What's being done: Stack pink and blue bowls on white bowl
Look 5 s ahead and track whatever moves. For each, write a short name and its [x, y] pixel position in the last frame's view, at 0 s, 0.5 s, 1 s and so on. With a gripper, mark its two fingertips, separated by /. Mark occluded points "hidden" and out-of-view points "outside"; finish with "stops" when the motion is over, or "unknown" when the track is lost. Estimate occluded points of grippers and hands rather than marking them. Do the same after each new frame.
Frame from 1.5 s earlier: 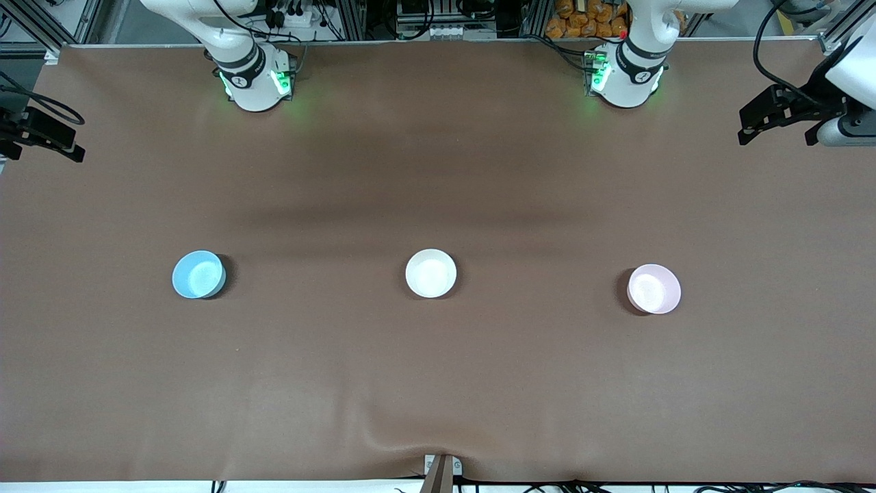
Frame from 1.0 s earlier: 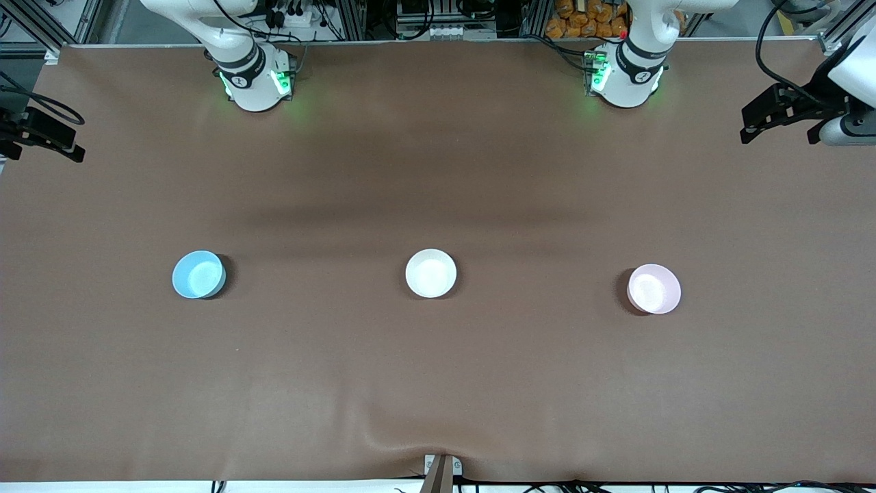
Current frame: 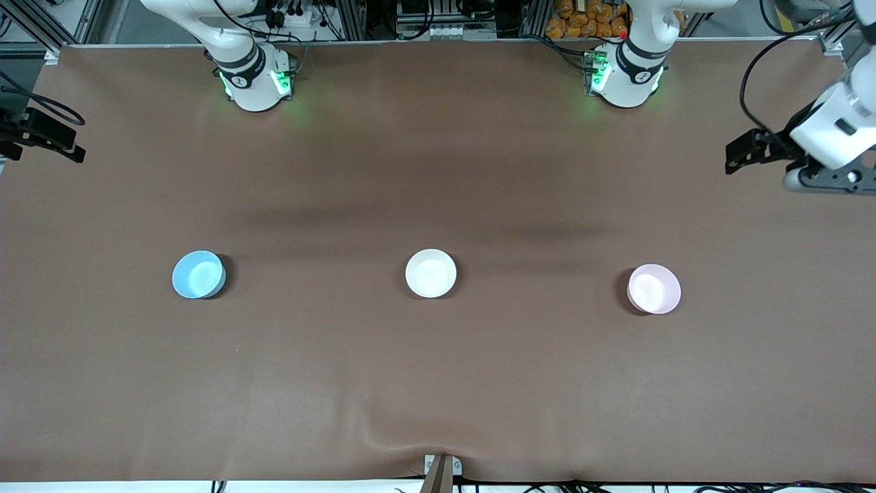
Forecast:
pink bowl: [654, 289] [654, 289] [654, 289] [654, 289] [654, 289] [654, 289] [654, 289] [627, 285] [556, 266] [471, 247] [434, 255]
robot's left gripper: [730, 169]/[785, 172] [706, 200]/[757, 202] [700, 226]/[746, 224] [700, 254]/[737, 249] [688, 270]/[717, 266] [671, 280]/[690, 278] [670, 285]/[677, 284] [646, 283]/[647, 283] [585, 264]/[586, 264] [487, 235]/[488, 235] [452, 248]/[453, 248]
robot's right gripper: [27, 159]/[85, 161] [28, 160]/[86, 162] [28, 160]/[86, 162] [28, 160]/[86, 162] [28, 160]/[86, 162] [28, 160]/[86, 162] [29, 160]/[86, 162] [29, 160]/[86, 162] [29, 160]/[86, 162] [35, 166]/[91, 168] [66, 194]/[118, 195]

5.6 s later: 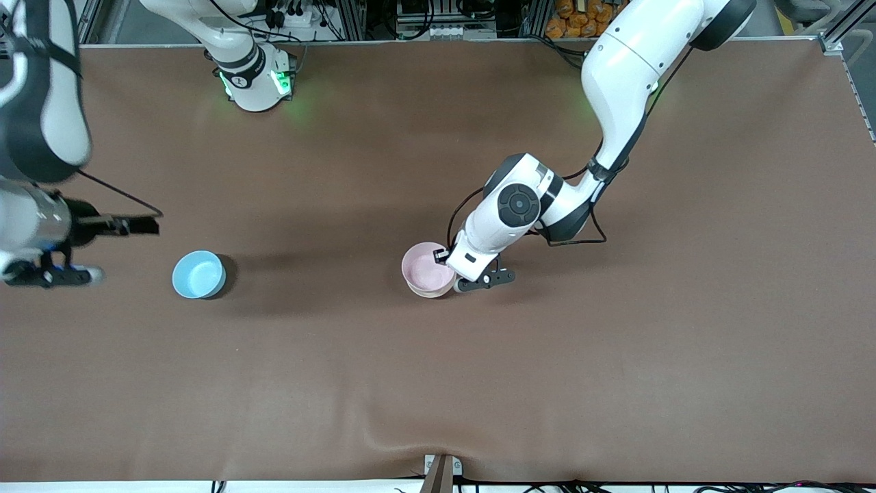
blue bowl: [199, 275] [199, 275] [199, 275] [199, 275] [199, 274] [205, 269] [226, 276] [269, 278] [334, 271] [391, 264] [417, 268]
robot's left gripper: [449, 262]/[450, 262] [451, 264]/[452, 264] [442, 267]/[461, 264] [492, 270]/[531, 259] [623, 228]/[670, 221] [683, 187]/[735, 179] [720, 180]/[773, 170] [735, 182]/[790, 171] [742, 183]/[797, 171] [759, 180]/[814, 166] [775, 166]/[830, 150]
robot's right gripper: [111, 231]/[157, 231] [134, 275]/[174, 276] [151, 280]/[187, 280] [162, 273]/[195, 272] [176, 270]/[191, 270] [183, 270]/[184, 270] [192, 280]/[193, 280] [247, 282]/[248, 282] [329, 272]/[329, 272] [371, 258]/[372, 259] [400, 260]/[401, 260]

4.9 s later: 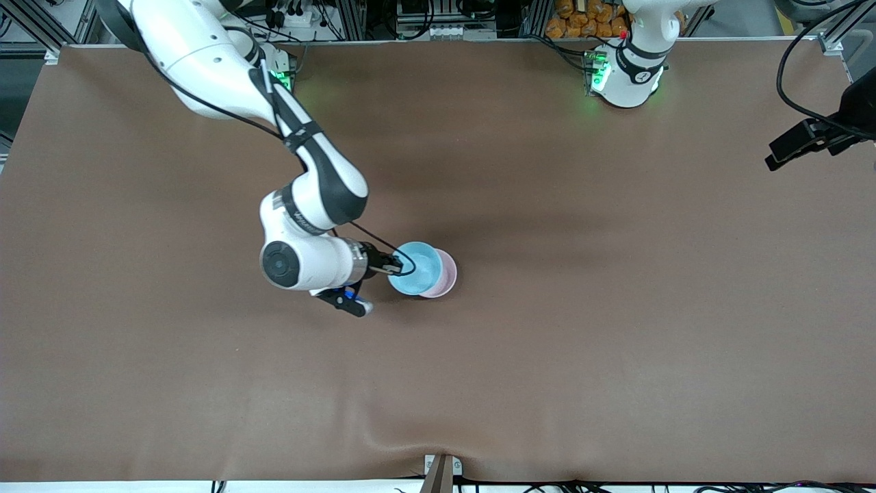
robot's left gripper: [771, 166]/[826, 151] [794, 162]/[847, 144] [803, 152]/[858, 135] [811, 151]/[866, 134] [808, 150]/[863, 133] [806, 150]/[861, 133] [805, 149]/[859, 132] [802, 147]/[857, 130] [781, 147]/[837, 133] [759, 146]/[817, 135] [739, 148]/[798, 140]
robot's right gripper: [395, 260]/[396, 260] [410, 258]/[411, 259] [411, 262]/[412, 262] [411, 261]/[411, 262] [410, 261]/[412, 261] [398, 256]/[421, 265] [393, 255]/[425, 267] [377, 268]/[411, 277] [281, 251]/[323, 252] [125, 236]/[167, 233] [87, 191]/[136, 186]

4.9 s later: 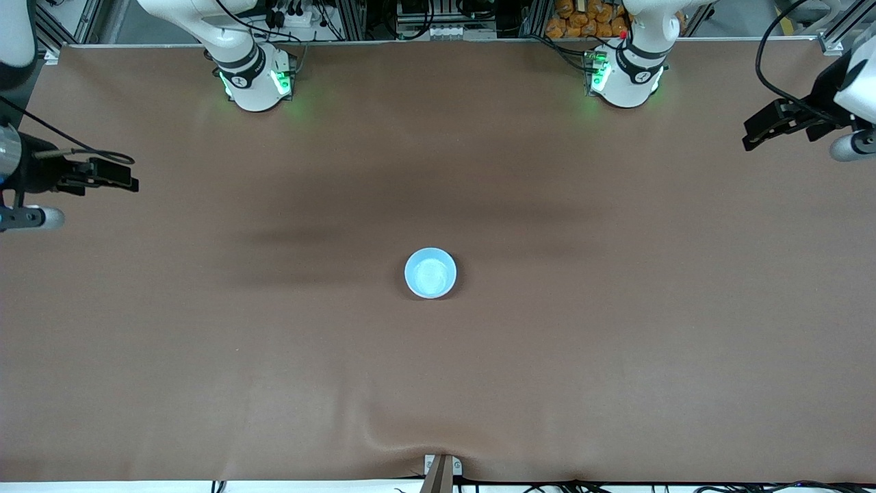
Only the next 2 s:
robot's left gripper: [747, 146]/[805, 136] [723, 156]/[781, 150] [722, 157]/[781, 152] [718, 155]/[778, 153] [727, 152]/[788, 150]
robot's right gripper: [90, 194]/[139, 190] [78, 178]/[127, 177] [64, 163]/[118, 162] [56, 162]/[110, 162] [41, 157]/[96, 158]

